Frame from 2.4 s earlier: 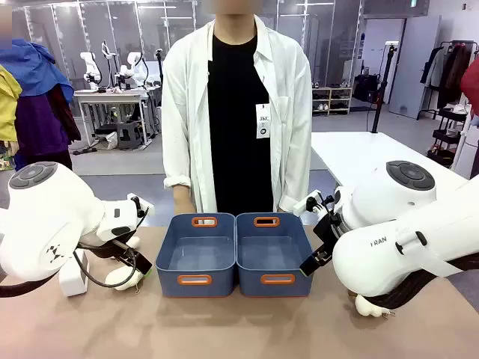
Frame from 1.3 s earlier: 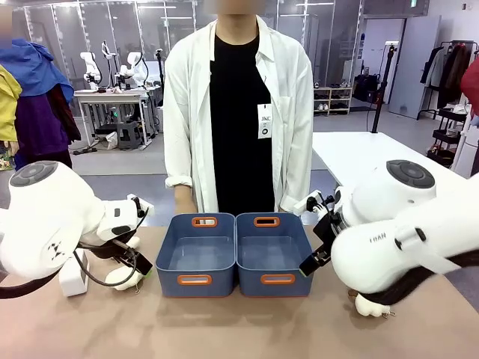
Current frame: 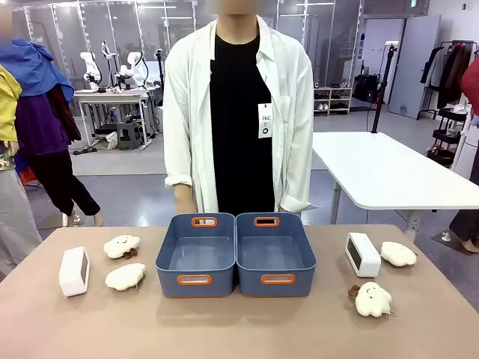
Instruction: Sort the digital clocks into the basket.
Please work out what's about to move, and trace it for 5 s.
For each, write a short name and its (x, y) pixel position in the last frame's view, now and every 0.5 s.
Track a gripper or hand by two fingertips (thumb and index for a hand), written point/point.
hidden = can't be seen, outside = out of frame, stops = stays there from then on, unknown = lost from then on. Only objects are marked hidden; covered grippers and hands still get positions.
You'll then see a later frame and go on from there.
white cloud plush keychain: (398, 254) (397, 253) (397, 253) (396, 253) (366, 233) (330, 214) (285, 210) (266, 255) stops
hand on the left: (195, 222)/(188, 233) (197, 220)/(191, 231) (199, 219)/(193, 229) (201, 217)/(196, 227) (206, 219)/(200, 229) (208, 220)/(202, 230) (206, 217)/(200, 227) (208, 214)/(202, 225) (219, 217)/(213, 229) (224, 220)/(218, 231) (226, 220)/(219, 230)
hand on the right: outside outside outside (378, 245)/(401, 255) (351, 229)/(373, 239) (321, 207)/(336, 220) (275, 199)/(286, 214) (258, 238)/(261, 253) (267, 207)/(273, 216) (299, 220)/(305, 231) (308, 230)/(314, 242)
robot's left gripper: outside outside outside outside (8, 195)/(9, 227) (69, 212)/(45, 240) (69, 218)/(44, 245) (69, 222)/(42, 248) (95, 254)/(62, 270) (89, 268)/(53, 279) (89, 269)/(56, 279)

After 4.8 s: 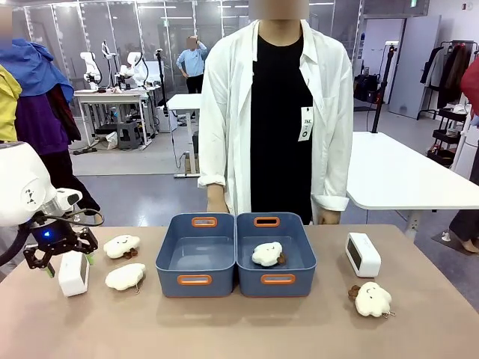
white digital clock: (74, 271) (74, 271) (72, 268) (62, 253) (58, 239) (65, 235) (59, 240) hidden hidden hidden hidden
white cloud plush keychain: (125, 277) (125, 277) (125, 277) (125, 277) (125, 277) (125, 277) (126, 276) (137, 251) (192, 210) (278, 214) (285, 240)
hand on the left: (228, 221)/(221, 232) (222, 219)/(215, 229) (214, 218)/(207, 228) (201, 218)/(194, 228) (186, 216)/(181, 225) (164, 229)/(155, 241) (147, 265)/(131, 284) (153, 245)/(140, 266) (204, 203)/(195, 221) (290, 204)/(293, 220) (296, 230)/(302, 246)
hand on the right: (319, 228)/(324, 240) (307, 232)/(313, 243) (305, 233)/(311, 245) outside outside outside (277, 220)/(282, 231) (279, 219)/(284, 231) (284, 224)/(289, 235) (290, 220)/(296, 231) (294, 215)/(300, 224)
robot's left gripper: (90, 265)/(54, 276) (78, 280)/(73, 281) (80, 280)/(69, 283) (78, 266)/(58, 271) (65, 245)/(46, 250) (91, 237)/(74, 241) (7, 260)/outside outside outside outside outside

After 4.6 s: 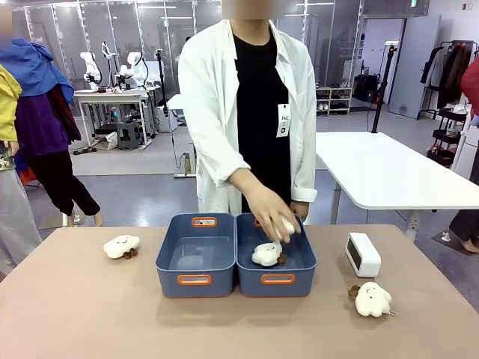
white digital clock: hidden hidden (5, 199) (87, 204) (156, 209) (170, 213) (183, 218) (191, 229) (193, 241) (189, 247) (189, 248)
white cloud plush keychain: (284, 227) (286, 243) stops
hand on the left: (293, 217)/(299, 233) (296, 233)/(302, 250) (260, 196)/(255, 204) (238, 208)/(232, 217) (220, 217)/(214, 227) outside outside outside outside outside outside
hand on the right: (291, 218)/(297, 228) (295, 214)/(301, 223) (308, 232)/(314, 243) (306, 229)/(312, 241) (305, 227)/(311, 239) outside outside outside (278, 227)/(284, 237) (281, 228)/(286, 238) (282, 228)/(288, 239)
robot's left gripper: outside outside outside (120, 214)/(99, 214) (167, 216)/(148, 217) (169, 216)/(150, 216) (195, 222)/(177, 223) (207, 236)/(190, 238) (203, 247)/(184, 248) (204, 244)/(177, 244) (205, 235)/(173, 235)

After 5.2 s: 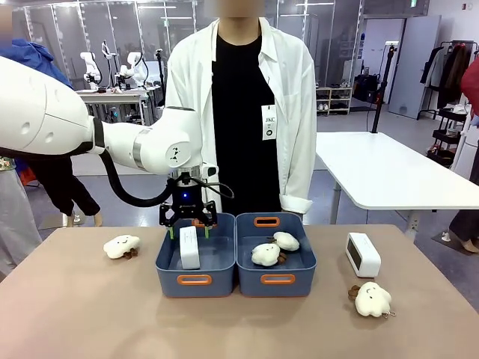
white cloud plush keychain: (372, 299) (372, 299) (372, 299) (372, 299) (372, 299) (372, 299) (372, 299) (372, 299) (366, 297) (345, 253) (308, 212)
hand on the right: (282, 228)/(288, 239) (284, 228)/(291, 239) (287, 227)/(293, 239) (290, 227)/(296, 239) (293, 226)/(300, 237) (294, 225)/(300, 236) (309, 216)/(307, 230) (346, 264)/(367, 280) (348, 289)/(370, 308) (332, 248)/(348, 266) (295, 204)/(310, 221)
robot's left gripper: (206, 236)/(175, 237) (209, 234)/(178, 235) (176, 184)/(150, 204) (31, 163)/(43, 200) outside outside stops

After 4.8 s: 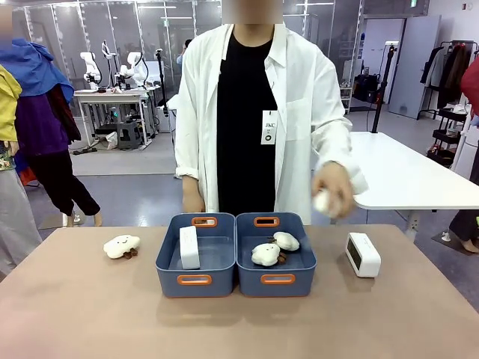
white cloud plush keychain: (328, 201) (279, 228) (260, 239) stops
hand on the left: (203, 212)/(198, 223) (197, 213)/(191, 223) (202, 215)/(196, 225) (223, 215)/(216, 226) (231, 215)/(225, 226) (228, 216)/(221, 226) (222, 217)/(216, 227) (206, 217)/(199, 227) (195, 217)/(188, 227) (186, 216)/(180, 225) (152, 212)/(155, 217)
hand on the right: (314, 194)/(332, 212) (267, 218)/(277, 235) (265, 212)/(270, 220) (306, 211)/(308, 217) (311, 223)/(314, 233) (306, 225)/(312, 236) (302, 229)/(307, 240) outside outside outside outside
robot's right gripper: outside/(478, 226) outside outside outside/(470, 220) (420, 260)/(388, 261) (420, 261)/(390, 263) (405, 255)/(375, 256) (382, 249)/(353, 248) (378, 258)/(351, 259) (368, 265)/(355, 265) (371, 262)/(355, 261)

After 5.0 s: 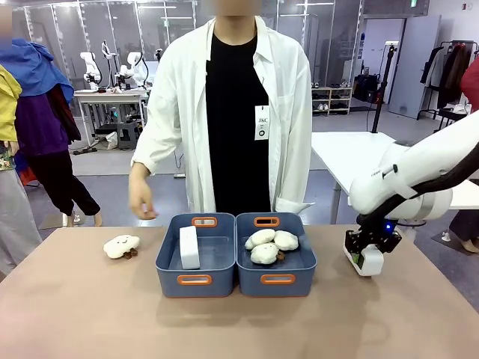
white digital clock: (364, 253) (388, 225) (339, 223) (326, 218) hidden hidden hidden (446, 217) (341, 212) (267, 217) (226, 221)
white cloud plush keychain: (122, 247) (123, 247) (108, 239) (158, 220) (242, 225) (291, 239) (289, 256) stops
hand on the left: (152, 212)/(155, 217) (141, 250)/(118, 260) (117, 241)/(97, 251) (169, 213)/(150, 236) (254, 215)/(247, 232) (296, 216)/(295, 233) (247, 212)/(243, 226) (202, 202)/(200, 208) (212, 210)/(207, 220) (216, 217)/(209, 227) (209, 217)/(201, 228)
hand on the right: outside (279, 226)/(285, 237) (281, 225)/(287, 236) (284, 225)/(290, 236) (291, 220)/(297, 229) (298, 217)/(303, 225) (303, 221)/(308, 230) (303, 227)/(309, 239) outside (300, 225)/(306, 236) (290, 229)/(296, 240)
robot's right gripper: (371, 262)/(355, 261) (391, 238)/(378, 233) (344, 238)/(334, 232) (337, 231)/(327, 227) outside outside outside (470, 240)/(464, 230) (339, 219)/(326, 216) (267, 227)/(252, 228) (229, 228)/(213, 228)

